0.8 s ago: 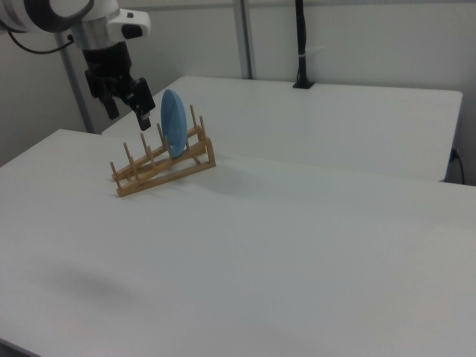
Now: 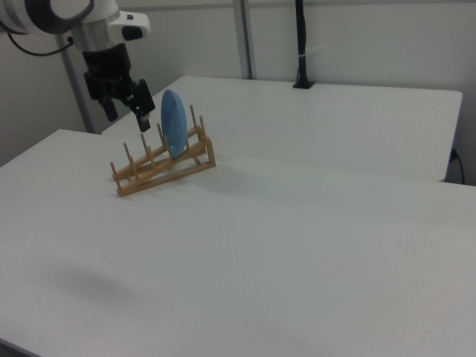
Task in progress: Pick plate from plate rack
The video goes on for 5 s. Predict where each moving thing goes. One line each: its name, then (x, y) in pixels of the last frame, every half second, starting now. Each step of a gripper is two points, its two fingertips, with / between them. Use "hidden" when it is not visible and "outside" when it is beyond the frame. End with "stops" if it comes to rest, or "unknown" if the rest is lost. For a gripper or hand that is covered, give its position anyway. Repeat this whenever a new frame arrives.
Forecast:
blue plate: (174, 123) (174, 123) (174, 123) (174, 123) (174, 123) (173, 122) (169, 116) (165, 111) (170, 122) (181, 146) (186, 182)
wooden plate rack: (164, 158) (164, 158) (164, 158) (164, 158) (164, 158) (163, 158) (159, 159) (156, 160) stops
black robot gripper: (112, 120)/(145, 130) (139, 107)/(172, 114) (164, 95)/(198, 98) (166, 103)/(196, 107) (167, 111)/(194, 117) (169, 116)/(192, 121) (172, 113)/(188, 117) (175, 111)/(184, 113) (185, 119)/(191, 120) (201, 137)/(206, 137) (211, 172)/(216, 172)

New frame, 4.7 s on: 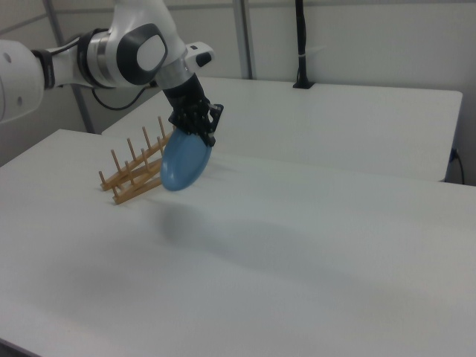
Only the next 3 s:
blue plate: (186, 156) (186, 201) (187, 245) (188, 264) stops
black robot gripper: (207, 145)/(213, 144) (213, 192)/(219, 192) (219, 239)/(225, 240) (216, 239)/(233, 243) (207, 209)/(243, 218) (161, 163)/(193, 173) (112, 130)/(141, 140)

